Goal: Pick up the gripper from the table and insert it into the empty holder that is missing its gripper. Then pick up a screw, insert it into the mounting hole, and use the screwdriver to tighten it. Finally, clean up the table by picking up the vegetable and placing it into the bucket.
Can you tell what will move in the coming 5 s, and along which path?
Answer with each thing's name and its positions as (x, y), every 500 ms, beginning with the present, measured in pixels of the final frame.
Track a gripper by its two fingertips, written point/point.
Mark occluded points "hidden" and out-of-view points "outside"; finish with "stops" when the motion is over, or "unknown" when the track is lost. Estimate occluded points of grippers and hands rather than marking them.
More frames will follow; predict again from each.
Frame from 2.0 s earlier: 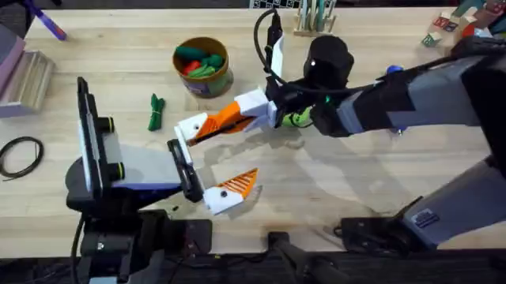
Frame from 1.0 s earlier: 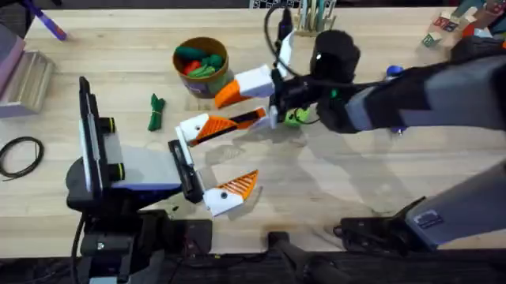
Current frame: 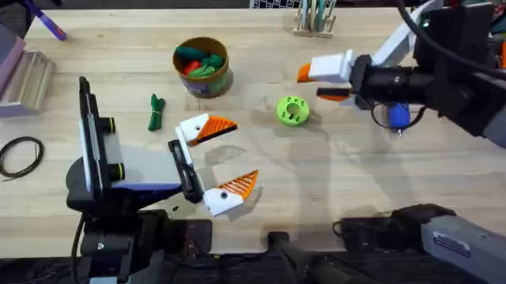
right gripper: (297, 82)/(317, 94) (328, 67)/(367, 73) (288, 95)/(328, 87) (279, 106)/(316, 102) (281, 112)/(311, 109) (282, 119)/(305, 117) (283, 120)/(302, 119) (284, 120)/(299, 119) (289, 119)/(294, 119) stops

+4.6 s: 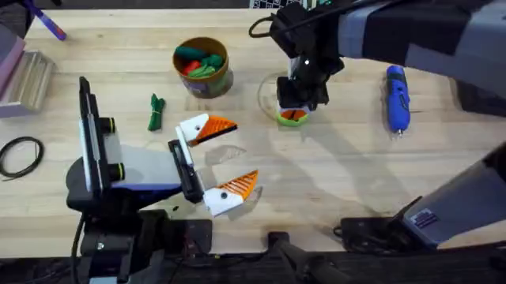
small black screw: (292, 118) (293, 117) (291, 106) (287, 92) (277, 69) (270, 55) hidden hidden hidden hidden hidden
right gripper: (290, 119)/(293, 119) (291, 118)/(294, 118) (290, 105)/(293, 105) (286, 90)/(290, 90) (276, 68)/(280, 68) (255, 68)/(259, 68) (220, 100)/(223, 101) (197, 122)/(200, 123) (195, 125)/(199, 126) stops

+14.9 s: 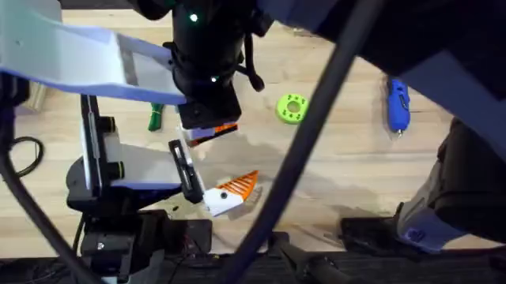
right gripper: (198, 127)/(201, 128) (198, 127)/(201, 128) (198, 127)/(201, 128) (198, 127)/(201, 128) (201, 134)/(199, 123) (204, 142)/(196, 116) (208, 151)/(193, 110) (215, 150)/(201, 105) (239, 136)/(237, 86) (264, 106)/(263, 61) (285, 80)/(289, 41)

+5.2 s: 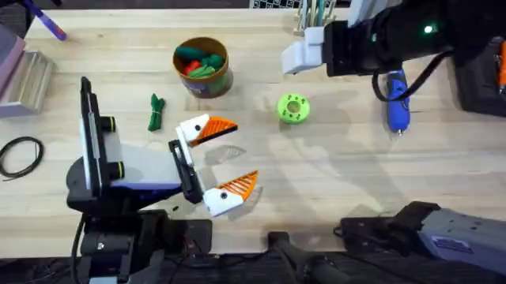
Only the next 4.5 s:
white and orange gripper finger: (207, 129) (207, 129) (211, 136) (216, 148) stops
small black screw: (198, 128) (198, 128) (202, 137) (206, 150) stops
left gripper: (237, 127)/(258, 170) (237, 127)/(258, 170) (241, 134)/(254, 161) (247, 145)/(247, 148) stops
right gripper: (293, 73)/(301, 36) (290, 69)/(299, 32) (290, 64)/(300, 27) (318, 62)/(337, 36) (376, 58)/(417, 60) (391, 72)/(437, 79) (378, 89)/(418, 90) (376, 95)/(415, 95) (373, 97)/(412, 96) (374, 97)/(412, 98)

